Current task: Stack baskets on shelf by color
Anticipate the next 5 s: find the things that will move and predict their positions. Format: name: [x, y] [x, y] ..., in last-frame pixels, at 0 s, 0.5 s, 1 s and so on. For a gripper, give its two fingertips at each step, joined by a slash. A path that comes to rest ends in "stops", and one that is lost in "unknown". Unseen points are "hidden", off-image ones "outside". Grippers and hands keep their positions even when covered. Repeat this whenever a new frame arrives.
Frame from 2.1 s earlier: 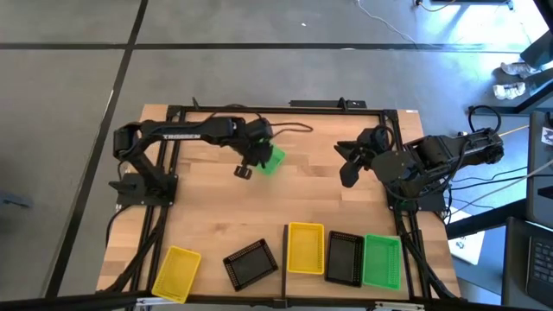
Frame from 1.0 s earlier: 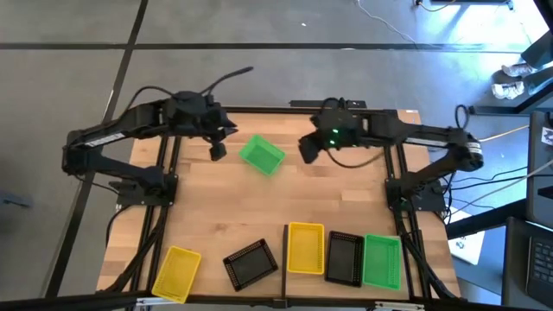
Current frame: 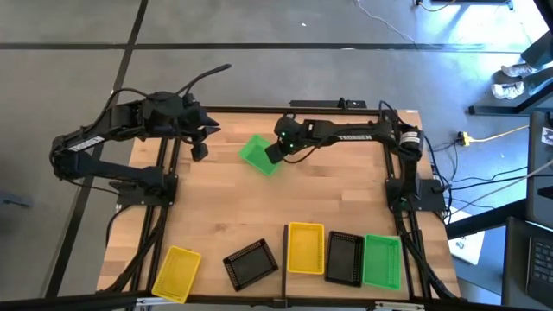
robot's right gripper: [276, 150]/[278, 149] [277, 148]/[280, 146] [277, 150]/[280, 148] [277, 156]/[280, 154] [277, 158]/[279, 157] [275, 162]/[277, 160] [269, 161]/[272, 160] stops

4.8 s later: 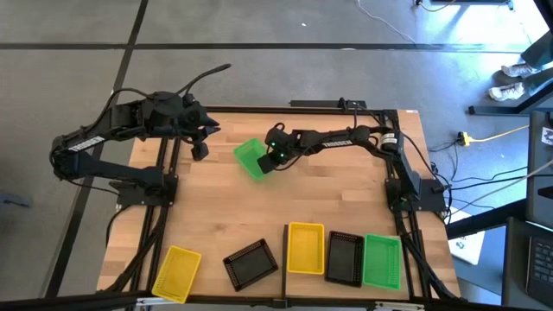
green plastic basket: [254, 159] [251, 151] [259, 138] [277, 130] [306, 130] [344, 151] [364, 183] [379, 205] [393, 227] [391, 241] [392, 246]
robot's left gripper: [220, 125]/[220, 128] [220, 125]/[220, 128] [212, 122]/[213, 125] [207, 120]/[207, 124] [207, 120]/[208, 124] [212, 119]/[213, 122] [224, 127]/[224, 131] [225, 128]/[225, 132] [228, 128]/[228, 132] [234, 124]/[234, 128] [236, 124]/[236, 128]
robot's right gripper: [269, 162]/[269, 162] [267, 154]/[267, 154] [273, 139]/[273, 139] [297, 129]/[297, 129] [324, 128]/[324, 128] [361, 159]/[361, 159] [380, 187]/[380, 187] [394, 209]/[394, 209] [414, 234]/[414, 234] [414, 245]/[414, 245] [415, 251]/[415, 251]

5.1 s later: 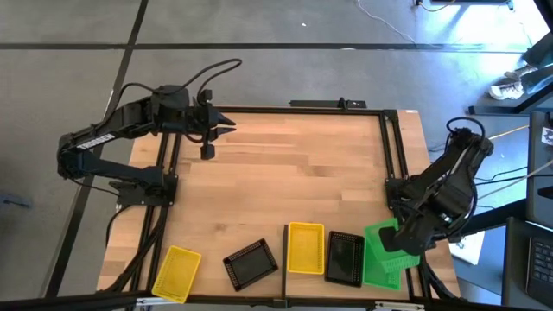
green plastic basket: [392, 245] [389, 248] [388, 249] [386, 255] [385, 260] stops
robot's left gripper: [236, 124]/[236, 128] [236, 124]/[236, 128] [236, 124]/[236, 128] [236, 124]/[236, 128] [236, 124]/[236, 128] [236, 124]/[236, 128] [236, 124]/[236, 128] [236, 124]/[236, 127] [229, 132]/[230, 135] [217, 157]/[218, 159] [214, 165]/[215, 168]
robot's right gripper: [414, 252]/[414, 252] [410, 255]/[410, 255] [408, 256]/[408, 256] [405, 257]/[410, 256] [399, 252]/[403, 251] [400, 241]/[400, 241] [400, 244]/[400, 244] [396, 236]/[396, 236] [353, 188]/[353, 188] [344, 156]/[344, 156] [328, 151]/[328, 151]

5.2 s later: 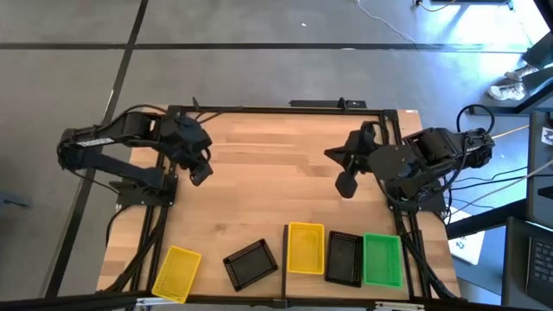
black plastic basket: [251, 264] [251, 264] [251, 264] [251, 264] [251, 264] [251, 264] [248, 262] [246, 259] [244, 257] [244, 257] [239, 251]
robot's left gripper: [212, 171]/[213, 173] [214, 194]/[216, 196] [218, 218]/[221, 220] [236, 237]/[238, 240] [241, 245]/[243, 247] [246, 250]/[248, 252] [244, 247]/[246, 250] [238, 240]/[240, 243] [238, 239]/[240, 241] [238, 240]/[240, 242] [237, 236]/[237, 236]
robot's right gripper: [325, 153]/[325, 153] [325, 175]/[325, 175] [330, 185]/[330, 185] stops

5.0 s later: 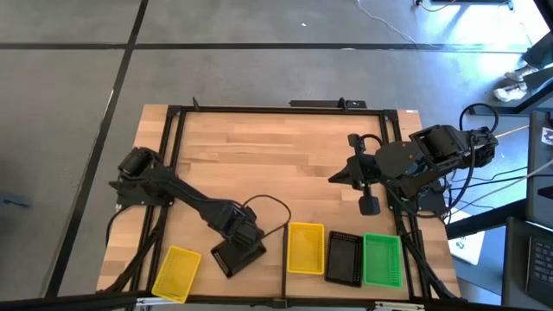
black plastic basket: [239, 251] [239, 199] [254, 155] [261, 149] [262, 149] [264, 151] [268, 153] [273, 157] [282, 161] [298, 175] [336, 220]
robot's left gripper: [237, 236]/[237, 236] [229, 187]/[229, 187] [242, 145]/[243, 145] [251, 137]/[251, 137] [252, 138]/[252, 138] [255, 141]/[255, 141] [257, 142]/[257, 143] [260, 146]/[263, 150] [256, 152]/[259, 156] [247, 158]/[248, 163] [243, 154]/[245, 159]
robot's right gripper: [330, 182]/[330, 182] [327, 176]/[327, 176] [304, 159]/[306, 152] [276, 152]/[278, 145] [276, 147]/[278, 140] [279, 140]/[281, 134] [280, 137]/[281, 136] [281, 137]/[281, 137] [285, 136]/[285, 136] [309, 151]/[309, 151] [348, 195]/[348, 195]

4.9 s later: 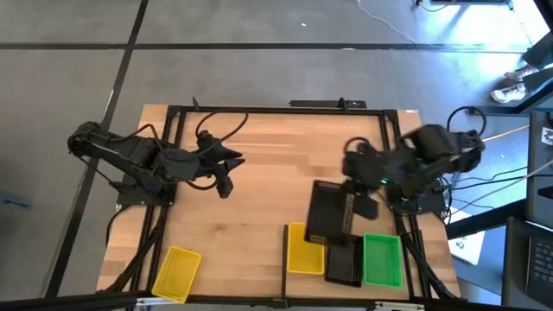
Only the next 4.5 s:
black plastic basket: [331, 213] [356, 244] [354, 256] [351, 261] [347, 261] stops
robot's left gripper: [243, 155]/[245, 159] [243, 154]/[245, 159] [244, 161]/[246, 166] [244, 161]/[246, 166] [244, 161]/[246, 166] [241, 164]/[243, 169] [201, 212]/[200, 217] [196, 241]/[195, 246] [192, 249]/[191, 253] [189, 252]/[187, 256]
robot's right gripper: [340, 187]/[340, 187] [372, 221]/[372, 221] [369, 235]/[369, 235] [360, 240]/[360, 240] [359, 241]/[360, 236] [358, 240]/[358, 236] [351, 211]/[352, 206] [351, 208]/[351, 202] stops

